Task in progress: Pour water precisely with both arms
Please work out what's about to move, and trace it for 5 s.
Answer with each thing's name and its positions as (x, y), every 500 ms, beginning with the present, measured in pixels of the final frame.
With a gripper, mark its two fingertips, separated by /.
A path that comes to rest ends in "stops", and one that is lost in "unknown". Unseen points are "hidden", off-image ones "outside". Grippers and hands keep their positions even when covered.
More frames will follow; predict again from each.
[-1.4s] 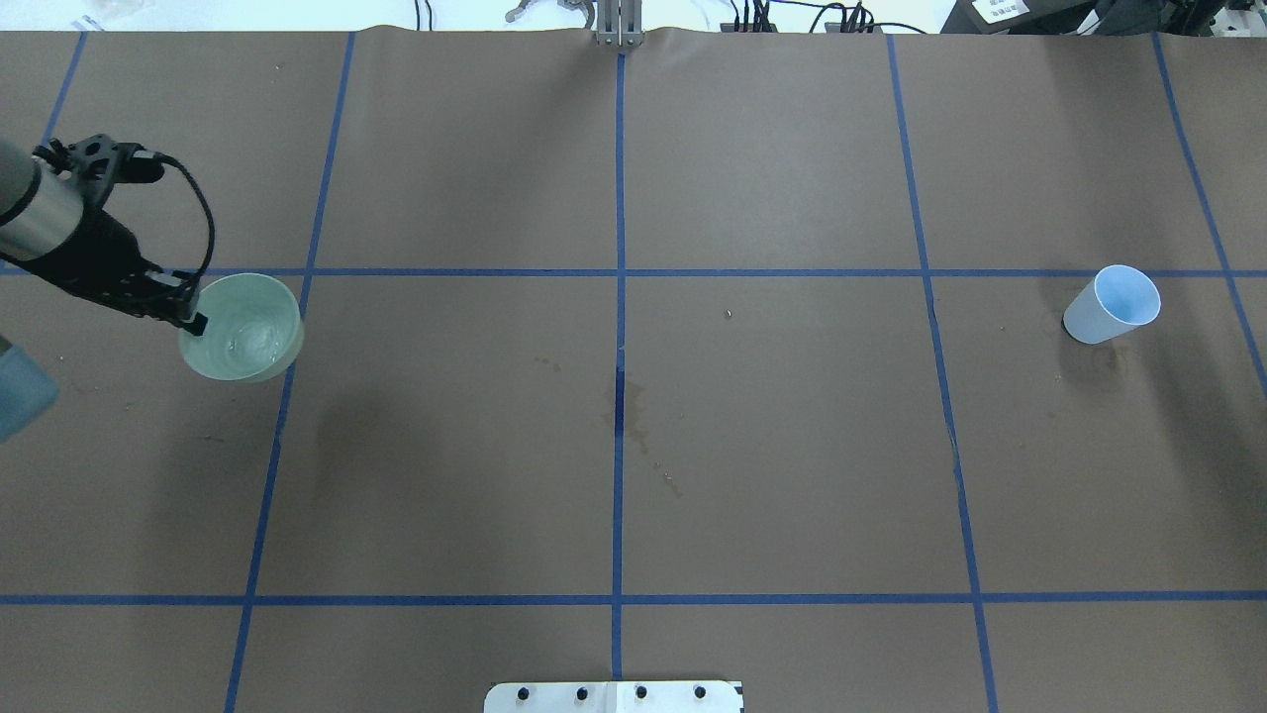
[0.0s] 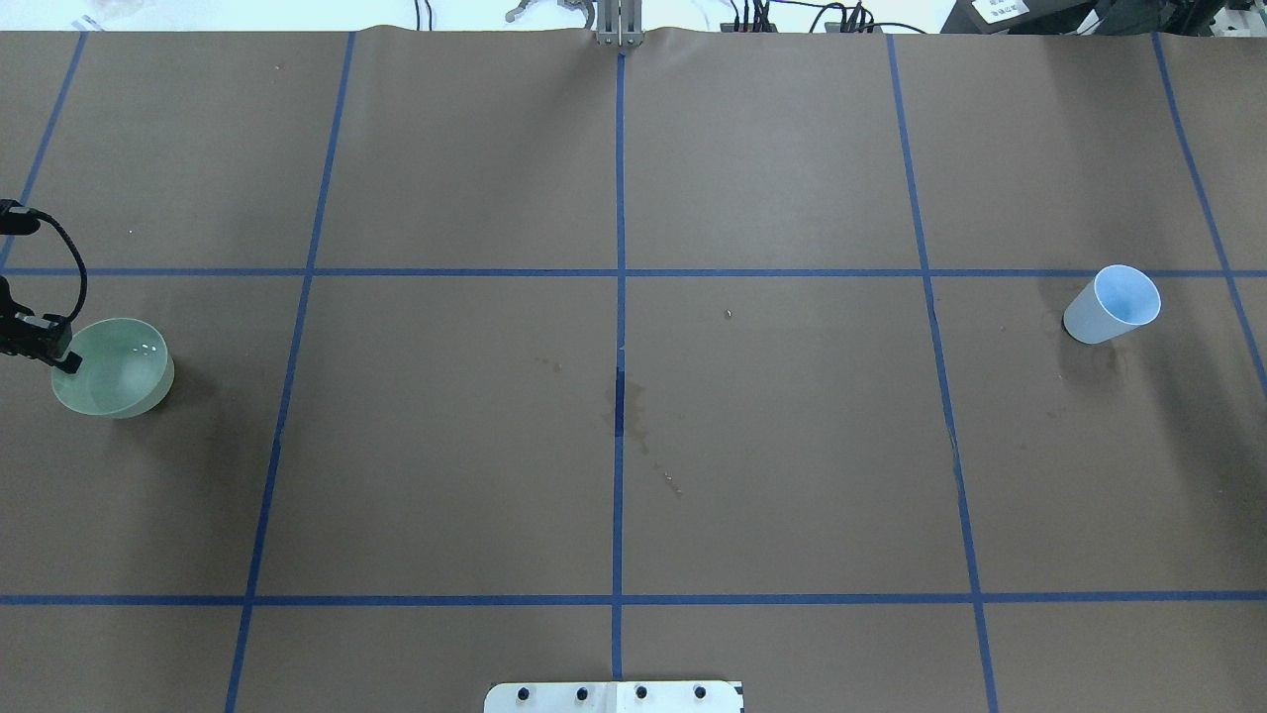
robot's left gripper: (71, 365)/(73, 365) (24, 337)/(71, 340) outside outside outside outside outside stops

